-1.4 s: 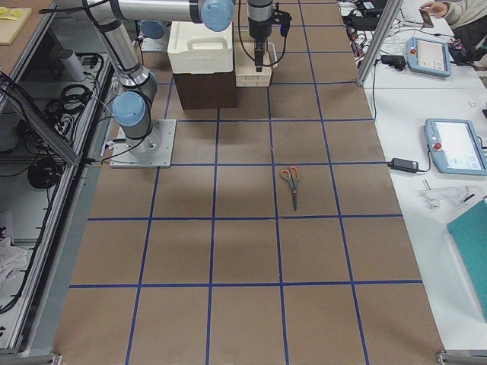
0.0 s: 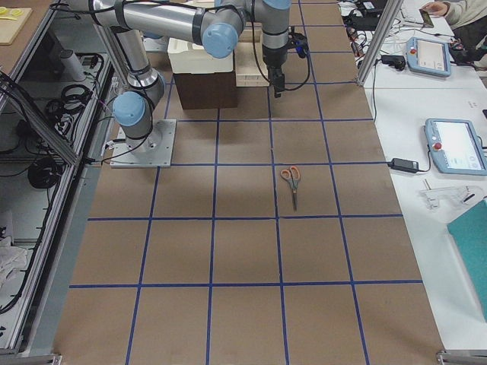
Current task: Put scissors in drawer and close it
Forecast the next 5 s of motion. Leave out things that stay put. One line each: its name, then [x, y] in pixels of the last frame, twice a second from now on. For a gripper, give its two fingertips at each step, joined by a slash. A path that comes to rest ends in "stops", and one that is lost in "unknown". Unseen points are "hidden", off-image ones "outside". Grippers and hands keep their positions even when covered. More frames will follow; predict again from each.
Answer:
orange-handled scissors: [292, 185] [292, 185] [292, 185] [292, 185] [292, 185] [292, 185] [292, 185] [292, 185] [291, 186] [297, 184] [296, 149]
robot's right gripper: [272, 81]/[278, 98] [283, 121]/[300, 135] [289, 152]/[312, 159] [287, 169]/[311, 171] [284, 180]/[306, 180] [282, 183]/[303, 183] [282, 185]/[303, 185] [282, 187]/[301, 187] [287, 190]/[294, 190] [292, 190]/[298, 190] [305, 165]/[312, 164]

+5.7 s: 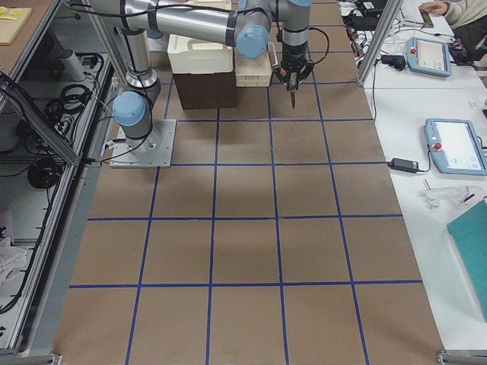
orange-handled scissors: [293, 86] [278, 70] [262, 55] [253, 47] [252, 48] [252, 52] [251, 54] [250, 57] stops
robot's left gripper: outside outside outside outside outside outside outside outside outside [273, 5]/[279, 14] [280, 22]/[285, 33]
robot's right gripper: [289, 91]/[296, 90] [270, 65]/[277, 64] [256, 54]/[262, 54] [249, 52]/[255, 52] [249, 53]/[255, 53] [249, 55]/[255, 55] [245, 51]/[257, 53] [250, 39]/[268, 44] [270, 49]/[280, 62] [276, 55]/[279, 69] [273, 48]/[276, 63]

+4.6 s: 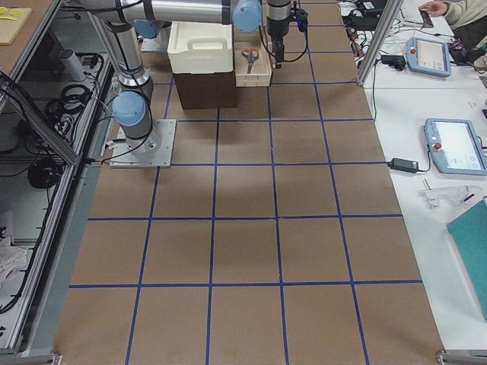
wooden drawer with white handle: [253, 58] [253, 58] [253, 58] [253, 58] [248, 58] [240, 58] [228, 58] [222, 58] stops
robot's left gripper: [275, 10]/[280, 19] [282, 25]/[286, 35] [282, 40]/[286, 51] [280, 52]/[281, 64] [274, 56]/[275, 67] [264, 53]/[264, 65] [252, 52]/[253, 64] [242, 52]/[242, 64] [242, 53]/[242, 65] [260, 52]/[260, 63] [266, 31]/[267, 42]

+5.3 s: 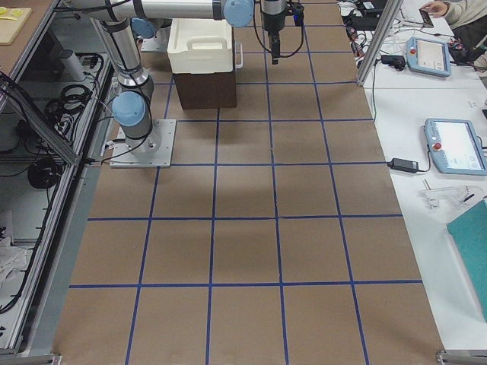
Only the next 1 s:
robot's left gripper: [264, 18]/[265, 29] [263, 9]/[264, 20] outside/[262, 6]

